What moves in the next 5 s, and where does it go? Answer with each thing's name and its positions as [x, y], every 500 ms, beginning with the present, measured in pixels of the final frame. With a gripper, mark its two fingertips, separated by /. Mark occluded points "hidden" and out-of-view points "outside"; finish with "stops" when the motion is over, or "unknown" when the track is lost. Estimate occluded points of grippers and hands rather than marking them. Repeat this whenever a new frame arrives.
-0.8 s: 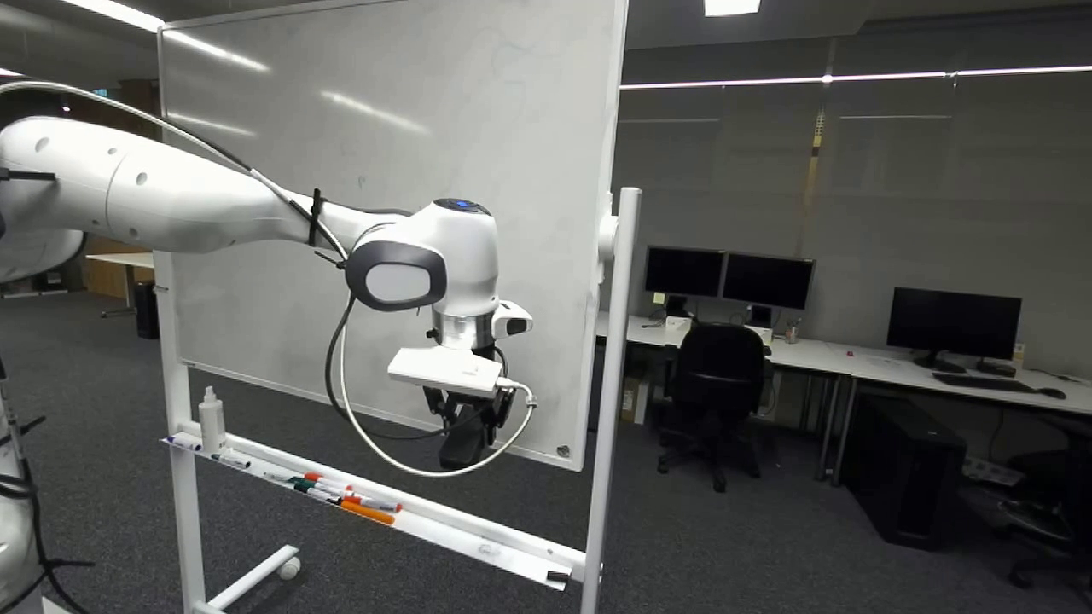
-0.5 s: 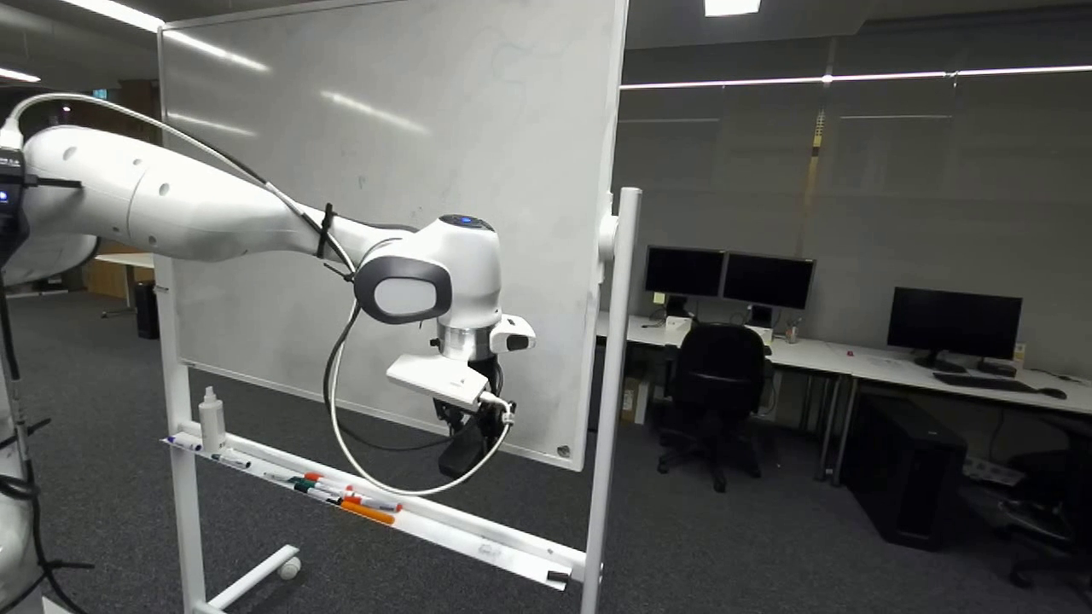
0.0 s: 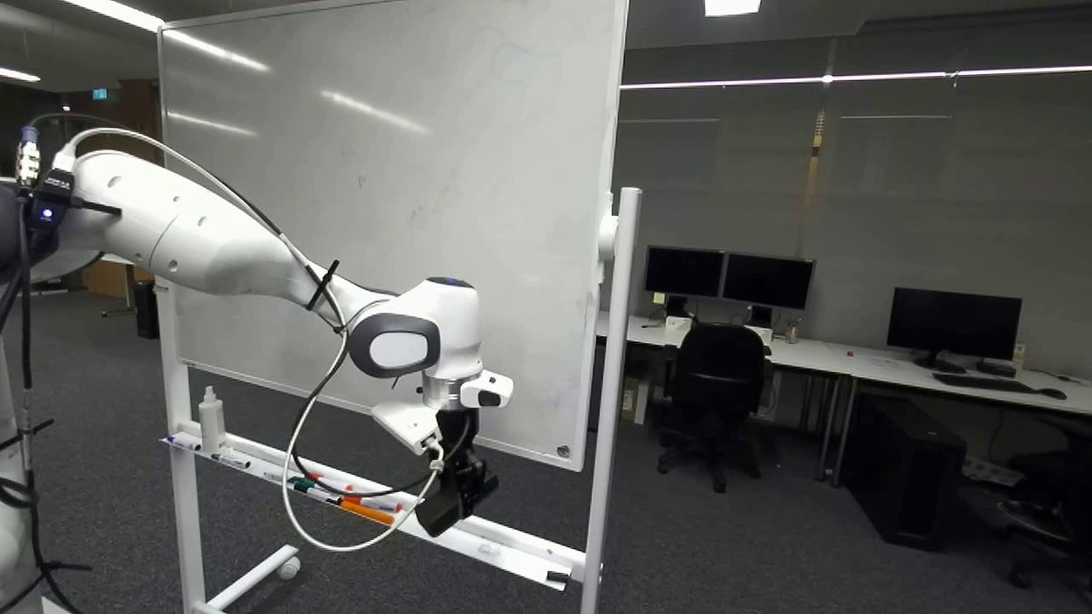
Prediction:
black whiteboard eraser: [457, 501] [405, 492] [399, 496] [392, 507] [408, 517] [418, 517] [426, 513] [429, 514] [429, 521] stops
gripper: [473, 516]/[454, 500] [406, 511]/[399, 492] [406, 515]/[399, 496] [385, 528]/[391, 506] [403, 536]/[415, 514] [413, 543]/[425, 520] [422, 525]/[433, 503] [424, 528]/[436, 506] [423, 538]/[434, 517] [421, 543]/[433, 522] [427, 537]/[440, 517]

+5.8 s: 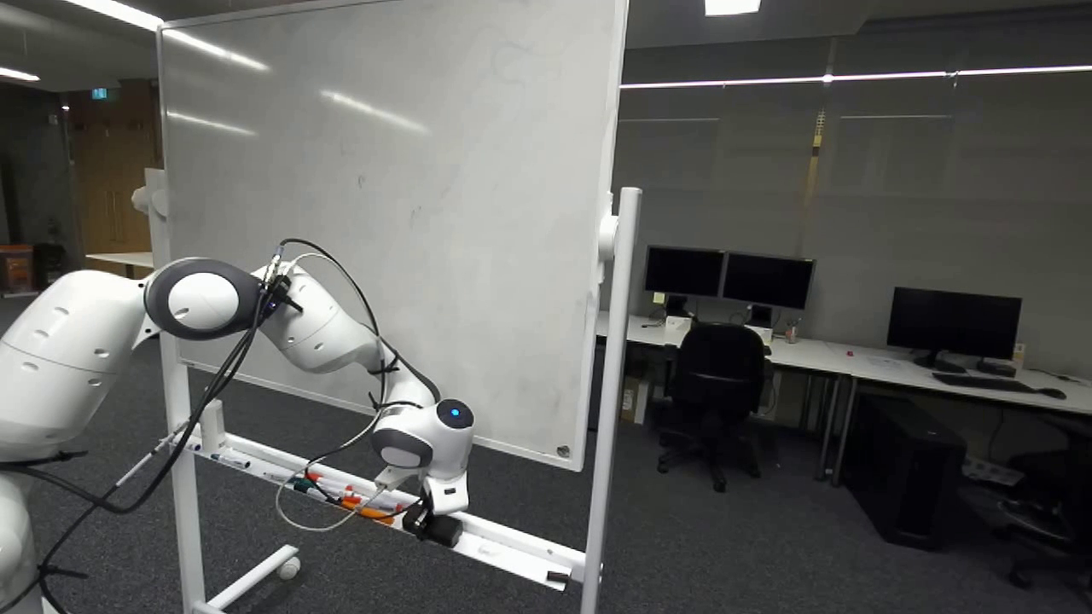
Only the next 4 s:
gripper: [426, 540]/[440, 520] [426, 542]/[438, 522] [422, 551]/[442, 519] [428, 554]/[443, 519] [429, 534]/[432, 496] [409, 527]/[406, 489] [349, 610]/[344, 567] outside/[354, 599] [404, 537]/[365, 527]

